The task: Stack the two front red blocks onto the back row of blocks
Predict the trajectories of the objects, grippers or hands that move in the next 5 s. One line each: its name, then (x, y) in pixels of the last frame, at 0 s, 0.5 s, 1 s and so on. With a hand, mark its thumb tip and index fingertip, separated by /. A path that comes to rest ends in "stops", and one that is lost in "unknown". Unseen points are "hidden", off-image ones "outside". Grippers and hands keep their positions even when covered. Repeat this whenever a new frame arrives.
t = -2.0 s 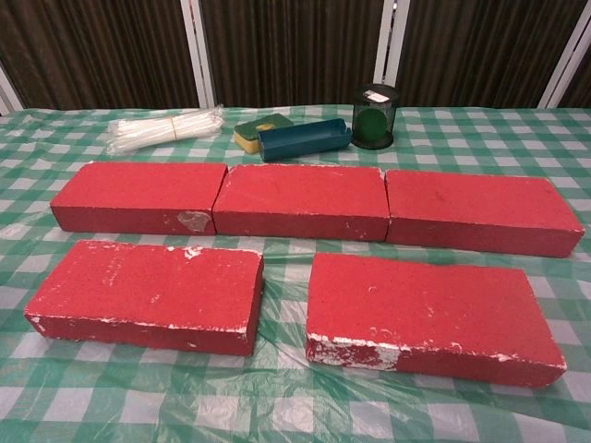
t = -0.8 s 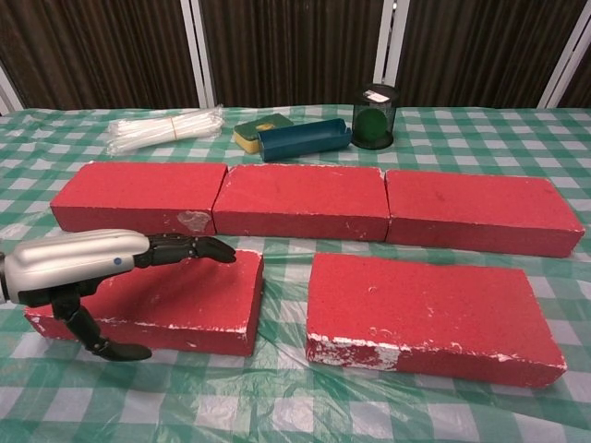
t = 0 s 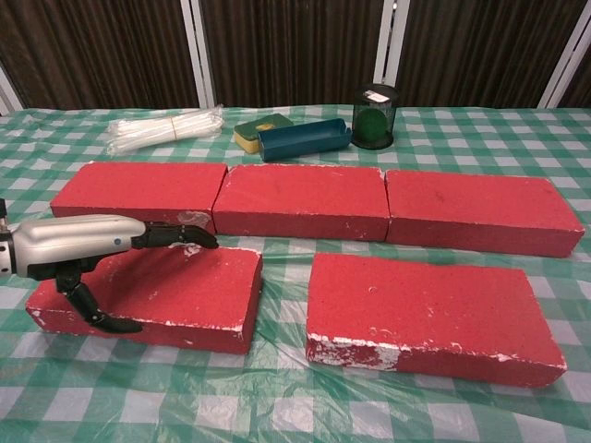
red block with small white chips: (149, 294) (146, 287) (138, 270) (172, 174) (217, 159) (222, 165) (221, 171) (223, 174) stops
left robot hand: (142, 328)/(218, 246) (137, 319)/(210, 242) (130, 301)/(204, 217) (174, 199)/(231, 121) (221, 178)/(267, 110) (226, 184)/(273, 117) (224, 190)/(272, 126) (225, 191)/(274, 130) (226, 184)/(280, 117) (83, 246)/(140, 151) (9, 272)/(54, 175)
right robot hand: outside outside outside outside outside outside outside outside outside (589, 355)/(513, 233) (479, 358)/(424, 234)

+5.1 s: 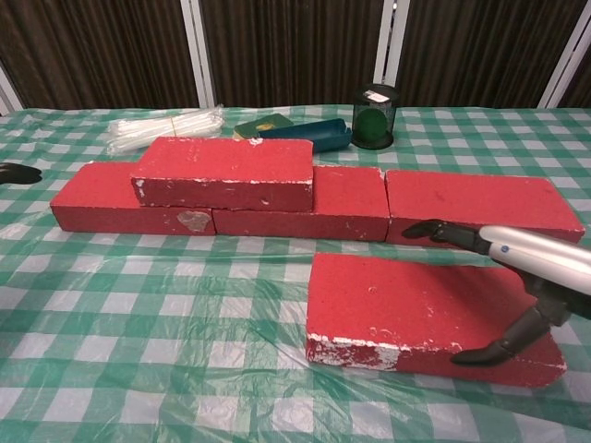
red block with worn white corner: (430, 318) (430, 318) (432, 313) (438, 259) (442, 159) (434, 152) (418, 166) (411, 173) (408, 174) (405, 174) (409, 177)
left robot hand: (0, 275)/(42, 179) (0, 274)/(42, 177) (0, 274)/(44, 178) (0, 272)/(42, 175) (0, 266)/(35, 168) (0, 266)/(36, 168) (0, 270)/(39, 172) stops
right robot hand: (451, 359)/(402, 234) (419, 359)/(377, 247) (425, 355)/(384, 248) (430, 297)/(390, 198) (439, 195)/(392, 105) (432, 177)/(392, 108) (416, 188)/(379, 125) (409, 194)/(373, 133) (405, 195)/(370, 134) (401, 195)/(367, 132) (405, 199)/(372, 132)

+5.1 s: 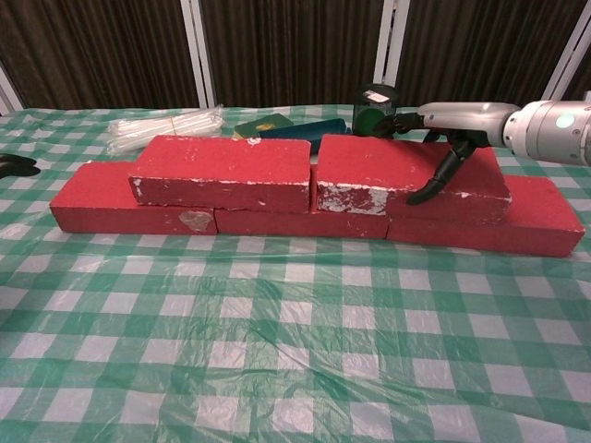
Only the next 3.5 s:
left robot hand: (0, 269)/(41, 172) (0, 267)/(40, 171) (0, 266)/(41, 169) (0, 266)/(44, 169) (0, 262)/(43, 165) (0, 256)/(37, 159) (0, 251)/(30, 154) (0, 231)/(5, 134)
right robot hand: (406, 200)/(373, 132) (425, 188)/(390, 115) (499, 165)/(465, 88) (554, 166)/(525, 109) (520, 181)/(493, 150) (503, 185)/(476, 148) (501, 182)/(473, 144) outside

